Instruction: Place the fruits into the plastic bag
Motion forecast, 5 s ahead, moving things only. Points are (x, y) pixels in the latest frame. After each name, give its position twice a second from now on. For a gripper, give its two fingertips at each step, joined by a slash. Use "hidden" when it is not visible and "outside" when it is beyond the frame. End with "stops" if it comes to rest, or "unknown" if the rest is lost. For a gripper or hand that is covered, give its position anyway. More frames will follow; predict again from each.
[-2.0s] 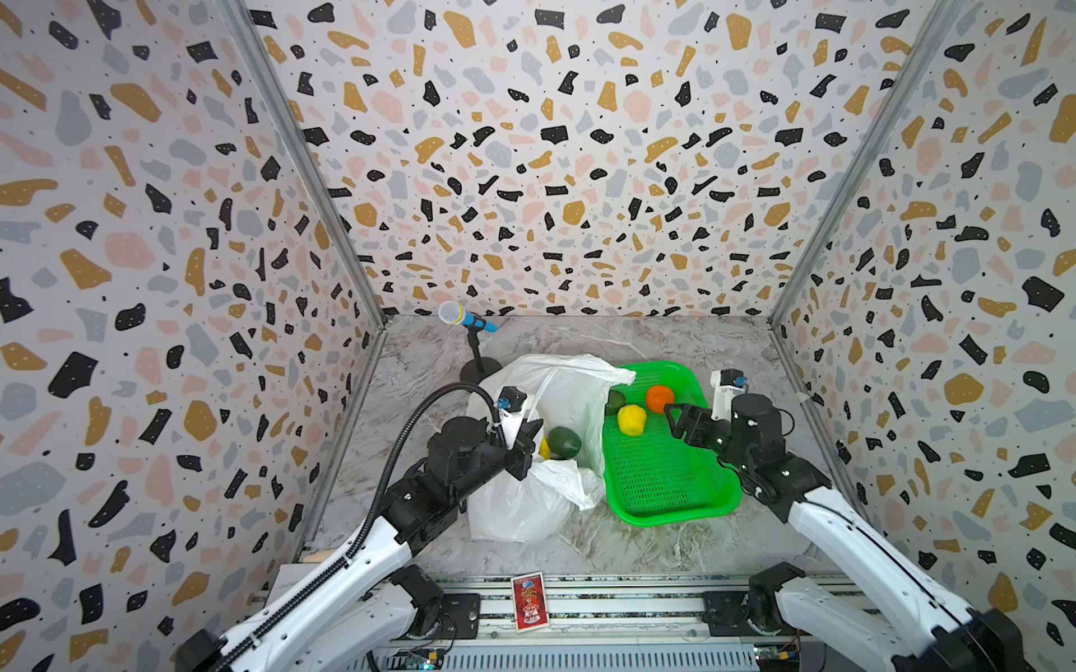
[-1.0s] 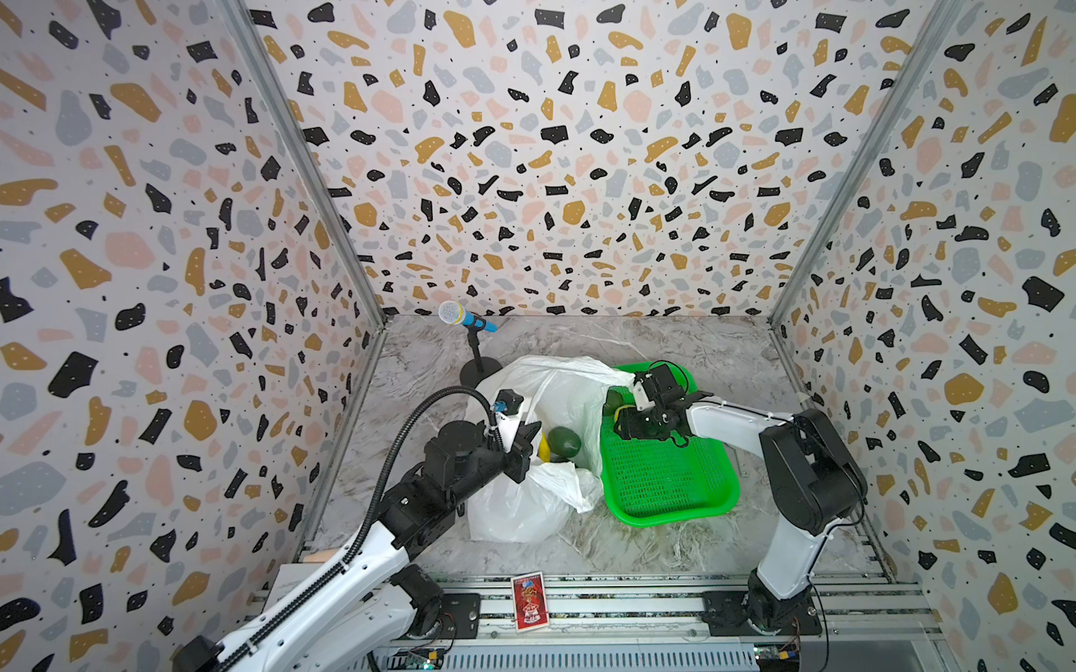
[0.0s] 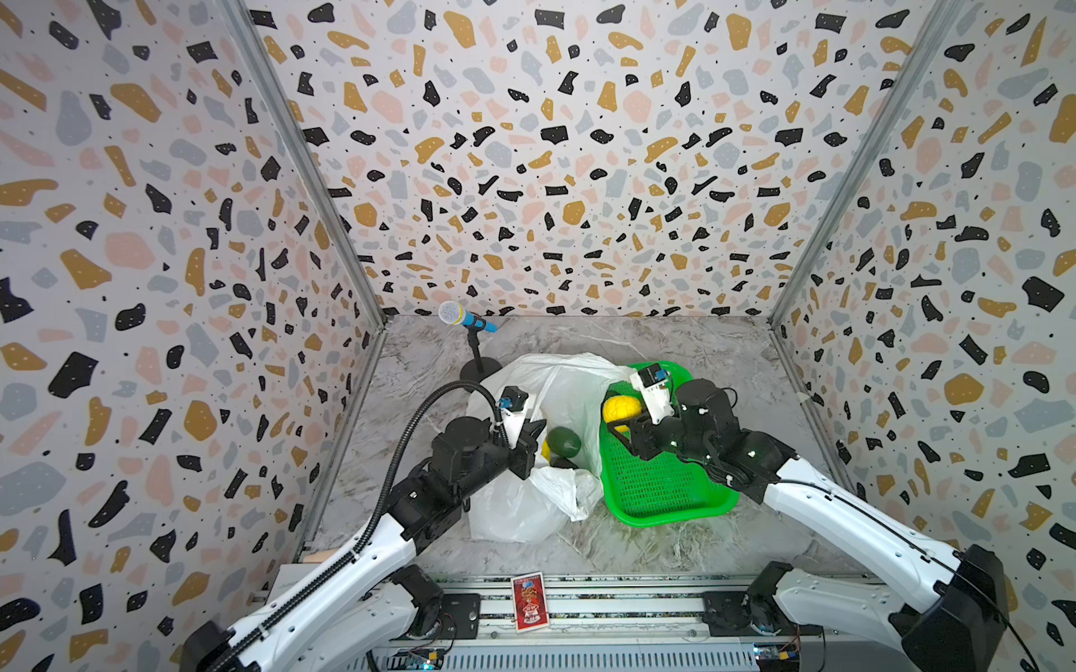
yellow lemon: (622, 413) (567, 440) (546, 428) (542, 418) (548, 418) stops
orange fruit: hidden (657, 398) (657, 398) (657, 397) (659, 391) hidden hidden (656, 412) (602, 423) (558, 444) (548, 443)
right gripper: (614, 432)/(635, 413) (566, 443)/(577, 429) (641, 420)/(635, 394) (660, 405)/(663, 385) (653, 394)/(659, 373) (644, 395)/(652, 376) (644, 396)/(652, 378) (648, 417)/(661, 400) (595, 433)/(609, 415) (582, 438)/(583, 419) (638, 420)/(619, 394)

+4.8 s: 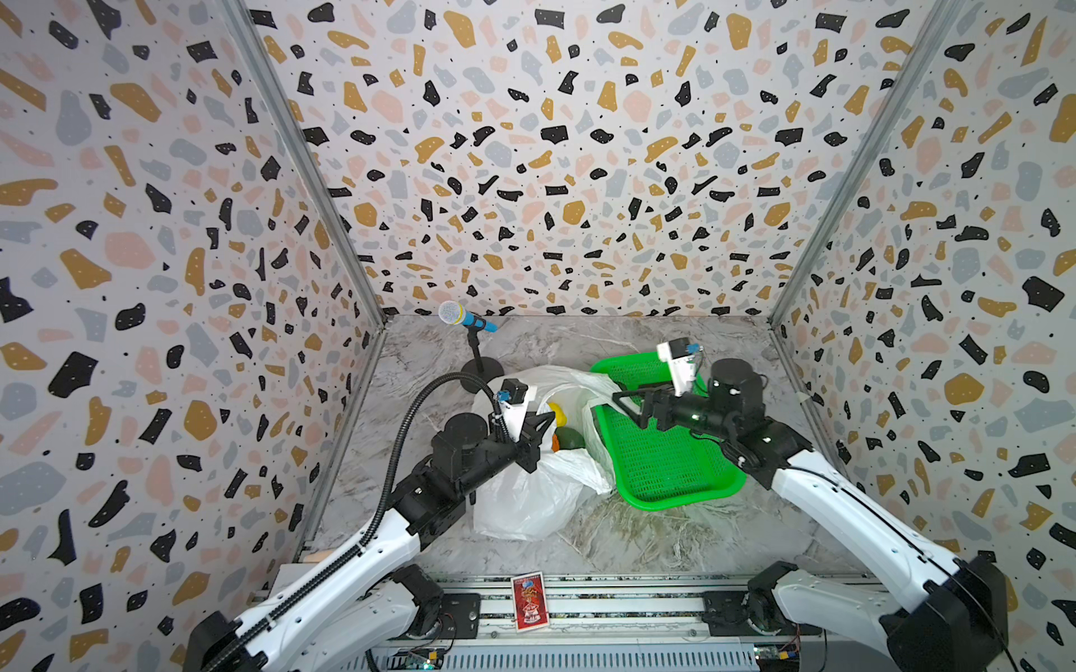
small dark avocado: hidden hidden hidden hidden (622, 375) (677, 355) (607, 404) (565, 439) stops
left gripper: (550, 413)/(555, 417) (551, 415)/(556, 419) (551, 417)/(557, 420) (551, 417)/(556, 421) (548, 418)/(553, 422) (547, 417)/(552, 420) (544, 415)/(549, 418) (543, 413)/(548, 417) (531, 411)/(536, 414) (520, 411)/(525, 414) (517, 412)/(522, 415)
right gripper: (635, 423)/(614, 396) (644, 412)/(630, 390) (636, 403)/(628, 381) (619, 391)/(615, 371) (617, 383)/(617, 366) (666, 371)/(679, 354) (599, 416)/(612, 399) (579, 443)/(571, 423) (609, 461)/(592, 440) (610, 465)/(597, 448) (599, 455)/(591, 443)

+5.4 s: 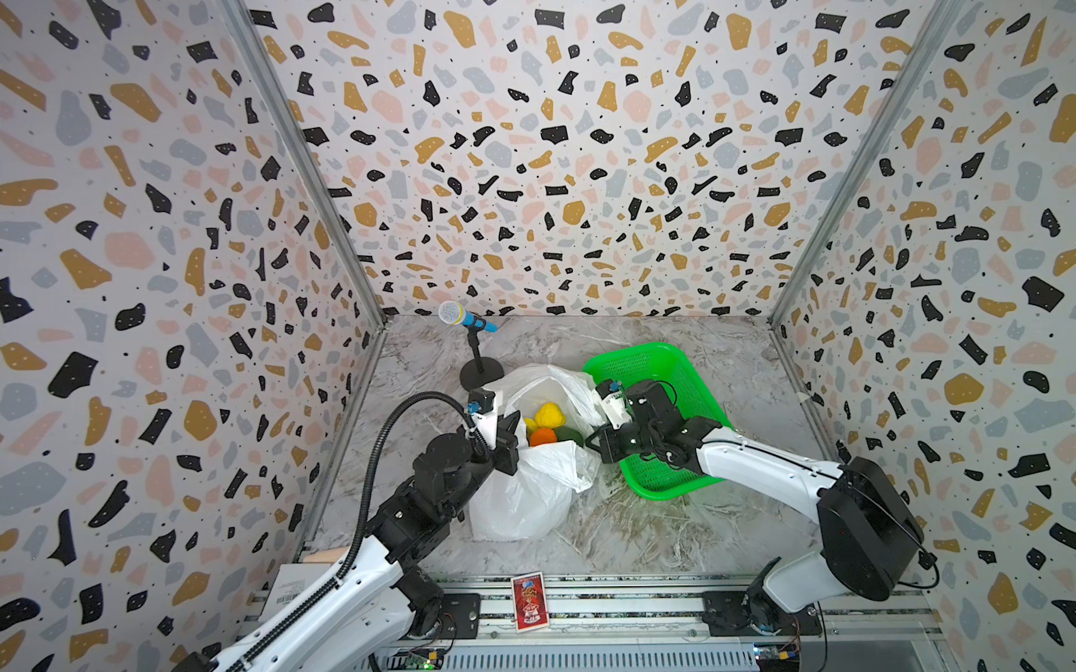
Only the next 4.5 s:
yellow lemon: (548, 417) (536, 403) (550, 398) stops
orange fruit: (541, 440) hidden hidden hidden hidden hidden (528, 413) stops
small dark avocado: (568, 438) hidden hidden (535, 405) stops
white plastic bag: (535, 450) (550, 424) (575, 413) (578, 413) (571, 415) stops
left gripper: (516, 412)/(521, 415) (514, 402)/(519, 407) (531, 391)/(536, 396) (531, 376)/(537, 395) (483, 391)/(494, 412) (414, 427)/(431, 434) (365, 449)/(387, 447) (373, 440)/(405, 432) (379, 430)/(425, 412) (381, 427)/(430, 408)
right gripper: (590, 447)/(587, 438) (598, 399)/(593, 392) (627, 394)/(622, 386) (668, 396)/(658, 372) (692, 410)/(685, 379) (701, 433)/(705, 405) (702, 444)/(712, 416) (698, 437)/(703, 407) stops

